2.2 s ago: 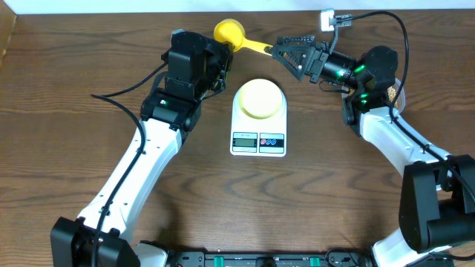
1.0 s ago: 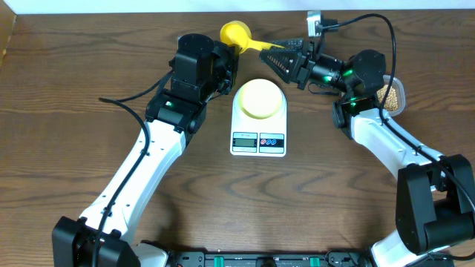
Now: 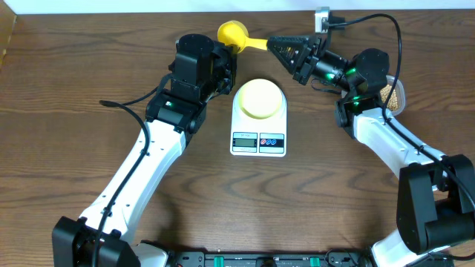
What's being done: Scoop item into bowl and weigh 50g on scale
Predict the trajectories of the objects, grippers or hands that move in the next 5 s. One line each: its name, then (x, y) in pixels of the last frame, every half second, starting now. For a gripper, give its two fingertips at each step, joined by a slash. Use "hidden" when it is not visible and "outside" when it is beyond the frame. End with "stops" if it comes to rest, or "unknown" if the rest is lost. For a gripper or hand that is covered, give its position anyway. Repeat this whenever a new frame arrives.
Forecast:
yellow plastic scoop: (243, 39) (248, 37) (253, 35) (284, 16) (293, 14) (295, 13) (295, 13) (297, 12) (301, 11) (304, 10) (308, 6)
robot's left gripper: (235, 48)/(235, 46) (234, 63)/(235, 30) (233, 63)/(236, 30) (230, 76)/(235, 43) (227, 89)/(234, 56) stops
robot's right gripper: (270, 42)/(270, 41) (270, 41)/(270, 41) (277, 37)/(277, 37) (306, 22)/(306, 22) (314, 19)/(314, 19) (315, 19)/(315, 19) (315, 19)/(315, 19) (313, 24)/(313, 24) (310, 27)/(310, 27) (322, 15)/(322, 15) (325, 12)/(325, 12)

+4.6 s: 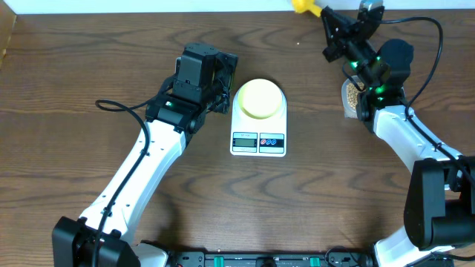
yellow plastic scoop: (309, 6) (308, 6) (308, 6) (309, 6) (310, 7) (311, 8) (311, 8) (311, 8) (326, 18) (372, 29) (384, 28)
robot's left gripper: (227, 89)/(234, 56) (227, 89)/(234, 56) (222, 87)/(239, 59) (216, 86)/(243, 69) (213, 90)/(243, 80) (208, 97)/(240, 90) (206, 99)/(238, 103) stops
robot's right gripper: (325, 12)/(325, 12) (324, 13)/(324, 13) (325, 12)/(325, 12) (325, 13)/(325, 13) (326, 13)/(326, 13) (327, 14)/(327, 14) (327, 14)/(327, 14) (327, 14)/(327, 14) (338, 23)/(338, 23) (383, 34)/(383, 34) (388, 32)/(388, 32)

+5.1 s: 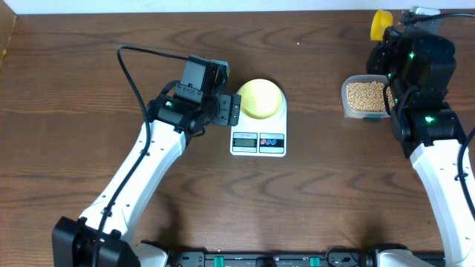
robot's left gripper: (205, 99)/(237, 106) (217, 104)/(248, 115) (231, 110)/(261, 124) (237, 118)/(265, 134) (235, 126)/(262, 141) stops

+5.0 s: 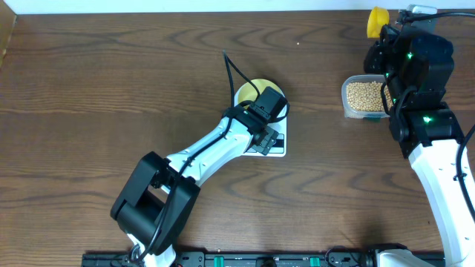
robot's left gripper: (238, 123)/(263, 139) (238, 126)/(263, 142) (238, 125)/(263, 142) (238, 125)/(263, 142) (239, 125)/(263, 142) (239, 125)/(263, 142) (239, 125)/(263, 142) (237, 121)/(262, 138) (237, 111)/(264, 129) (234, 116)/(261, 135) (229, 112)/(255, 131)

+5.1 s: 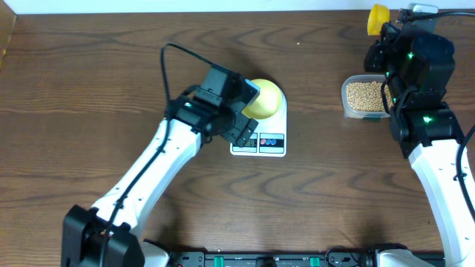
yellow plastic scoop: (381, 23) (379, 22) (377, 20) (376, 19) (376, 19) (376, 19) (376, 18) (374, 18) (373, 19) (370, 20) (364, 24)
robot's left gripper: (227, 110)/(252, 130) (200, 92)/(229, 112) (199, 94)/(228, 114) (201, 93)/(230, 114) (200, 95)/(229, 116) (203, 102)/(231, 123) (204, 107)/(231, 128) stops
robot's right gripper: (386, 27)/(386, 27) (382, 24)/(382, 24) (381, 24)/(381, 24) (381, 24)/(381, 24) (381, 24)/(381, 24) (381, 24)/(381, 24) (381, 23)/(381, 23) (380, 23)/(380, 23) (378, 25)/(378, 25) (377, 25)/(377, 25) (369, 25)/(369, 25)

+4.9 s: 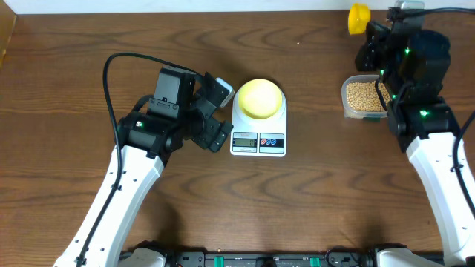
yellow plastic scoop: (364, 22) (367, 34) (383, 49) (390, 66) (381, 83) (381, 84) (384, 88) (389, 91) (387, 93) (382, 95) (377, 96)
robot's right gripper: (369, 26)/(369, 26) (375, 30)/(375, 30) (390, 46)/(390, 46) (399, 55)/(399, 55) (387, 70)/(387, 70) (387, 70)/(387, 70) (390, 73)/(390, 73) (393, 77)/(393, 77) (389, 82)/(389, 82) (381, 85)/(381, 85) (372, 87)/(372, 87)

